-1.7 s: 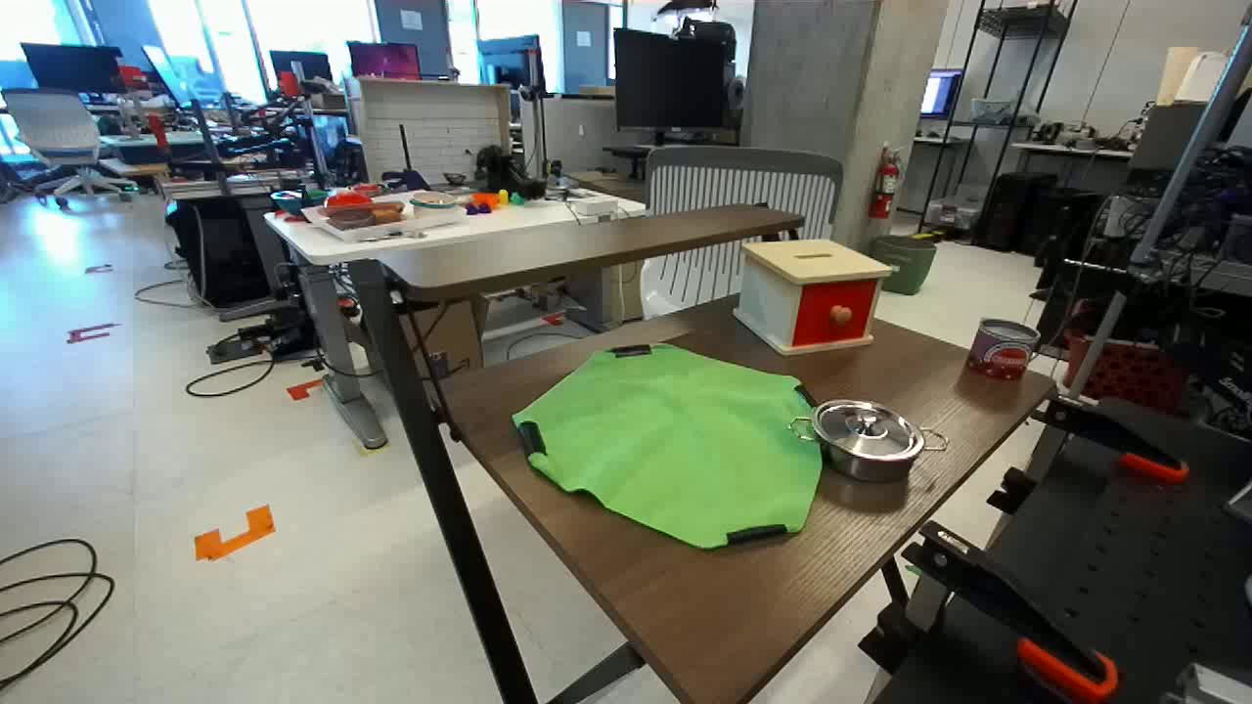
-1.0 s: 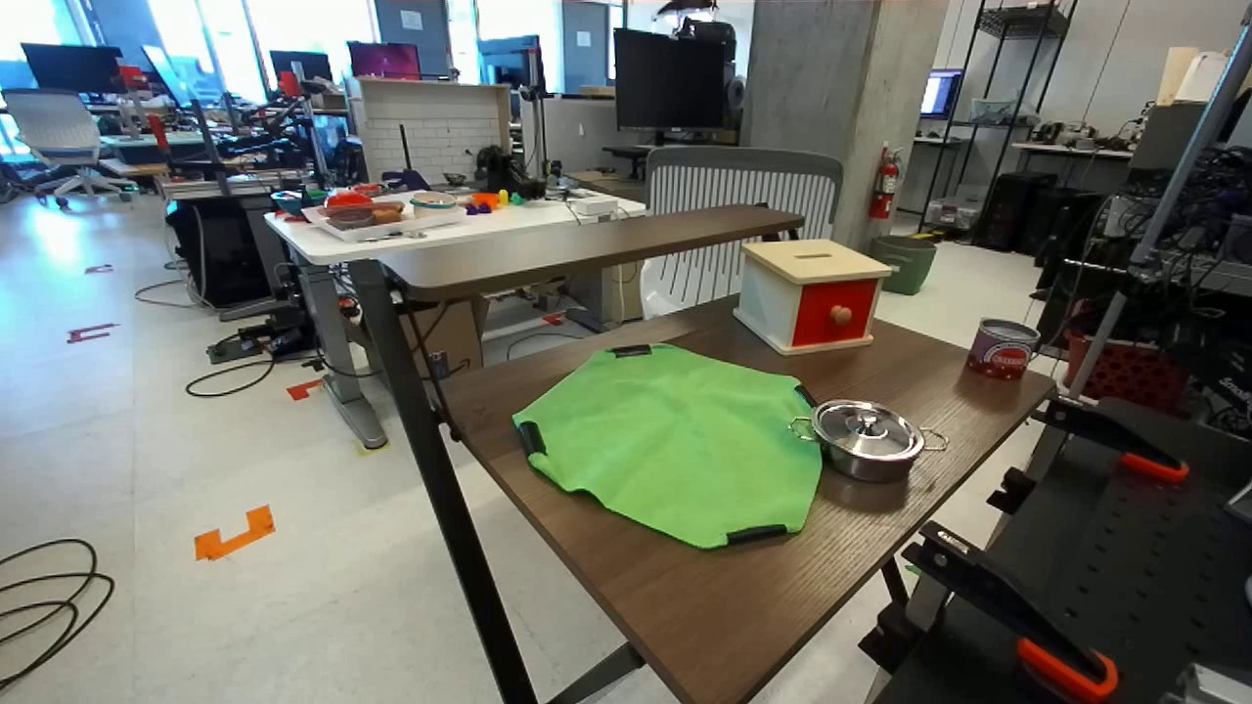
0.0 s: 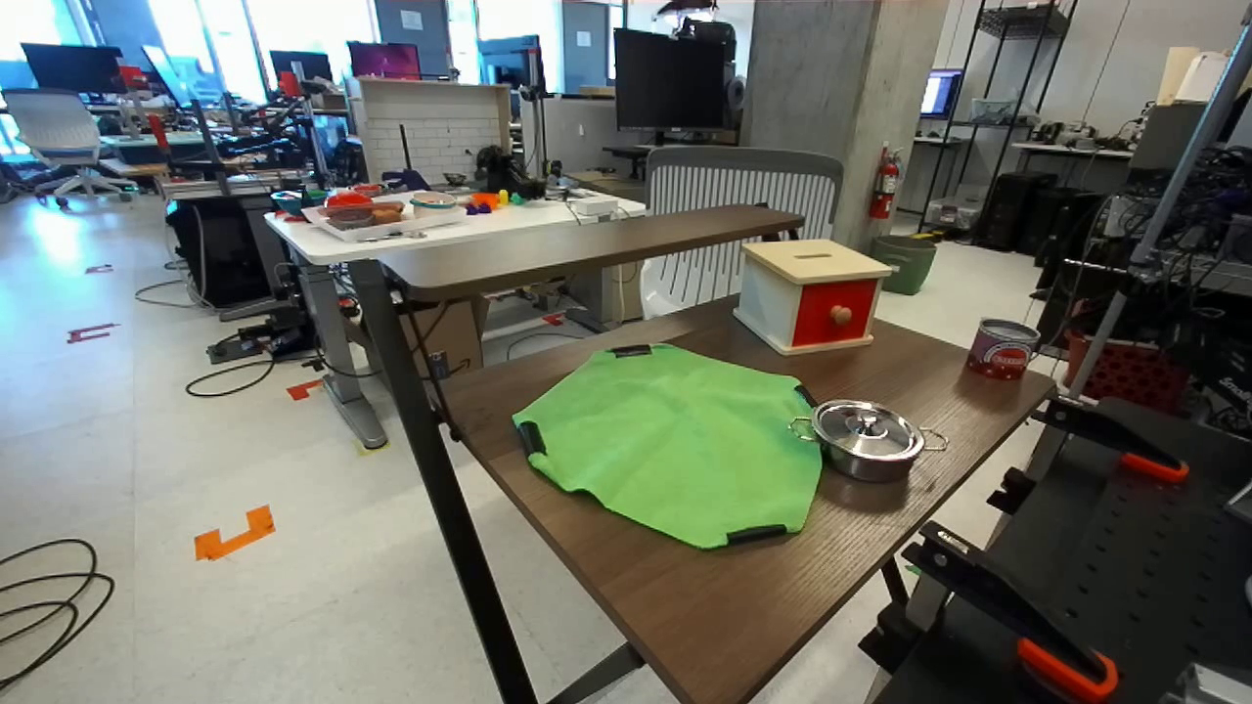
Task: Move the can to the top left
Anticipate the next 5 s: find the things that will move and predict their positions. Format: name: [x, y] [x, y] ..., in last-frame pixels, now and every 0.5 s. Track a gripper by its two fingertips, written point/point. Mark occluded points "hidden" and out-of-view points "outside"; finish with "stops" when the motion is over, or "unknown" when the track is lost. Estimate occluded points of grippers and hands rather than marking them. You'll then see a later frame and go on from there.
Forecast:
red and purple tin can: [1002, 350] [1002, 350] [1002, 350] [1002, 350] [1002, 350] [1002, 350] [1002, 350] [994, 350] [982, 349] stops
gripper: outside [1200, 48]/[1205, 36] [1130, 144]/[1106, 154] [1111, 199]/[1076, 212] [1097, 261]/[1058, 277] [1089, 299]/[1050, 319] [1067, 306]/[1025, 329] [1013, 312]/[972, 333] [980, 317]/[939, 332] [988, 320]/[948, 333] [993, 325]/[953, 339]

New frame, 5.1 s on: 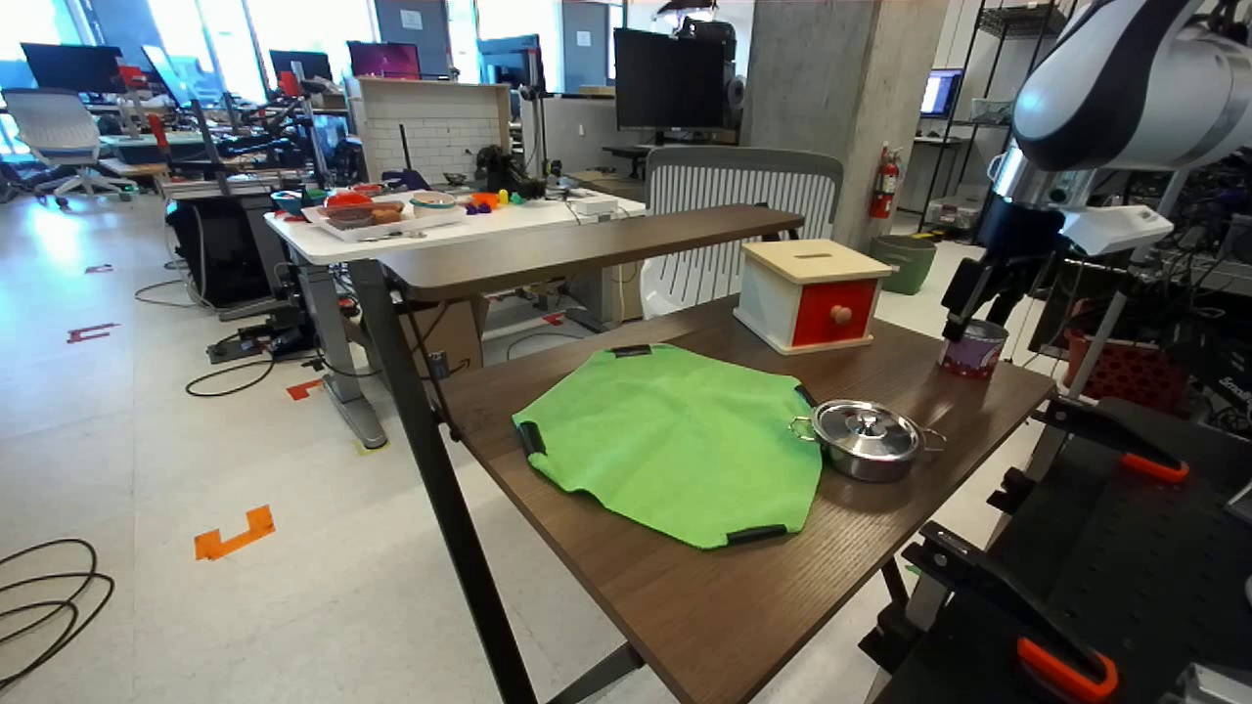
red and purple tin can: [972, 348] [972, 348] [961, 340] [929, 302] [898, 264] [811, 254] [741, 276] [733, 301] [725, 324] stops
gripper: [994, 326]/[954, 340] [992, 336]/[962, 349] [980, 327]/[951, 340] [963, 285]/[940, 299] [913, 250]/[892, 266] [826, 237]/[799, 254] [760, 259]/[727, 275] [747, 292]/[713, 309] [745, 310]/[711, 327] [746, 313]/[706, 332] [749, 299]/[699, 320]

